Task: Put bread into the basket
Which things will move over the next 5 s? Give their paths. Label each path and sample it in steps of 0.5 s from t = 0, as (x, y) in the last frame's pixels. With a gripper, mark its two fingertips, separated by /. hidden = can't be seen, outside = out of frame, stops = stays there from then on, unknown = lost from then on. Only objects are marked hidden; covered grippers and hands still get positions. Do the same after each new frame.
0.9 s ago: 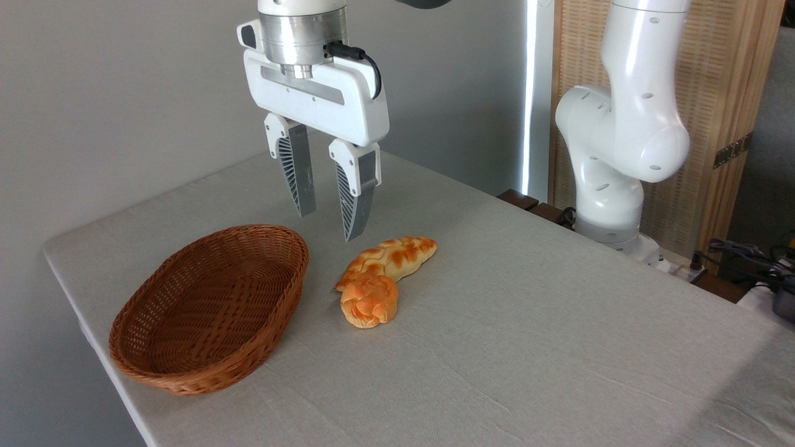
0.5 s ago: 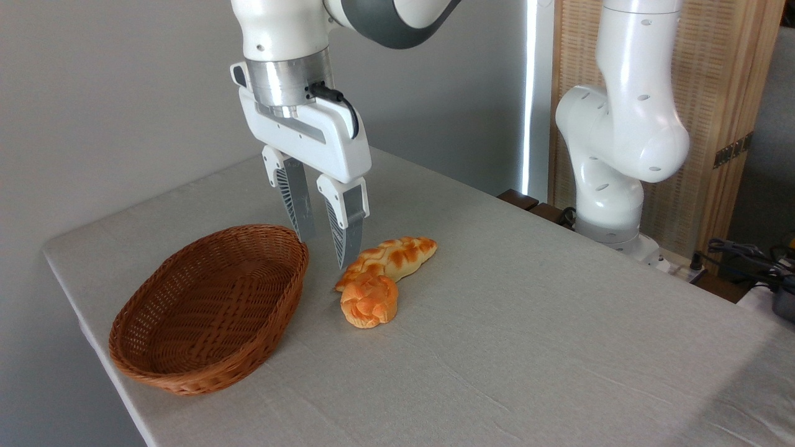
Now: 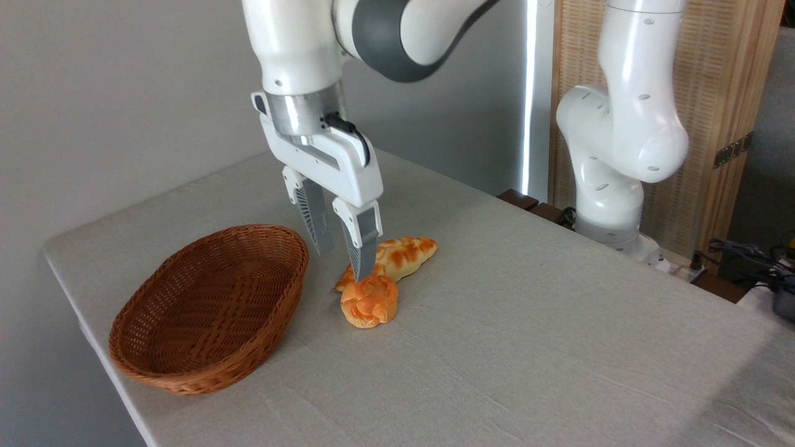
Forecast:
round orange bread roll: (369, 300) (369, 300) (369, 303) (373, 302) (373, 303) (374, 304) (373, 303) (347, 286) (316, 264) (283, 273) (251, 281)
white robot gripper with grey fingers: (324, 255)/(361, 282) (340, 271)/(375, 298) (344, 282)/(374, 309) (342, 277)/(371, 305) (343, 281)/(373, 308) (349, 288)/(378, 318) (351, 291)/(375, 315) (328, 273)/(348, 294) (298, 250)/(316, 268) (264, 261)/(285, 279) (230, 272)/(255, 290)

